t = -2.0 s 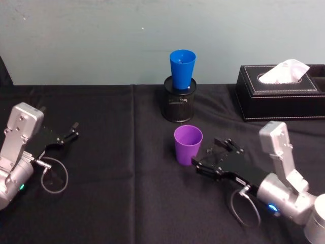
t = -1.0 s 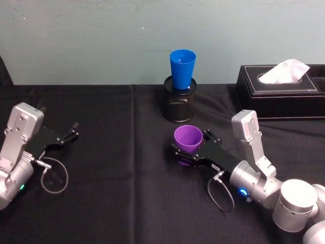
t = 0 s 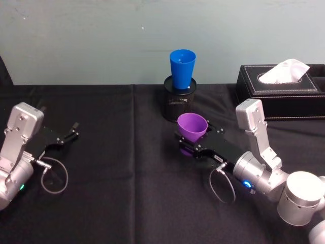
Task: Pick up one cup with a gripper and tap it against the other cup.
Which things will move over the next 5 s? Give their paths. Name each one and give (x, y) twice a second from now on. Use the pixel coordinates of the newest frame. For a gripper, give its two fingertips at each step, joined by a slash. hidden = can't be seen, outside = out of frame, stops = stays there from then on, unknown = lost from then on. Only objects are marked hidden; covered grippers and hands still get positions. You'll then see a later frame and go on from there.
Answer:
purple plastic cup: (191, 134) (196, 117) stops
robot's right gripper: (177, 134)/(194, 121) (181, 118)/(199, 105) stops

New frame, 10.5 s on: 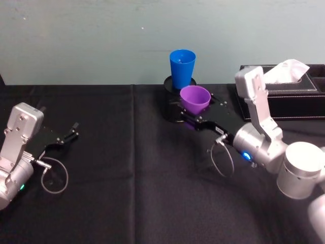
purple plastic cup: (194, 107) (191, 99) (188, 91) (188, 86) stops
robot's right gripper: (180, 105)/(198, 94) (173, 91)/(192, 82) (172, 87)/(191, 78) (175, 84)/(194, 75) stops

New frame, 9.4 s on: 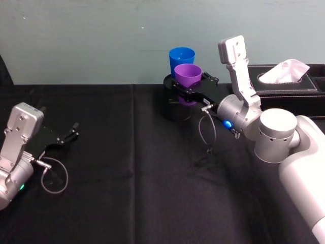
purple plastic cup: (188, 84) (188, 84) (188, 84) (189, 87) (194, 112) (195, 134) (194, 143) stops
robot's right gripper: (174, 82)/(193, 74) (174, 82)/(193, 74) (174, 82)/(193, 74) (175, 86)/(194, 78) (180, 111)/(199, 102) (182, 137)/(202, 126) (179, 143)/(198, 133) (180, 141)/(201, 131) (179, 132)/(207, 119) (198, 111)/(229, 97) (218, 115)/(248, 102)

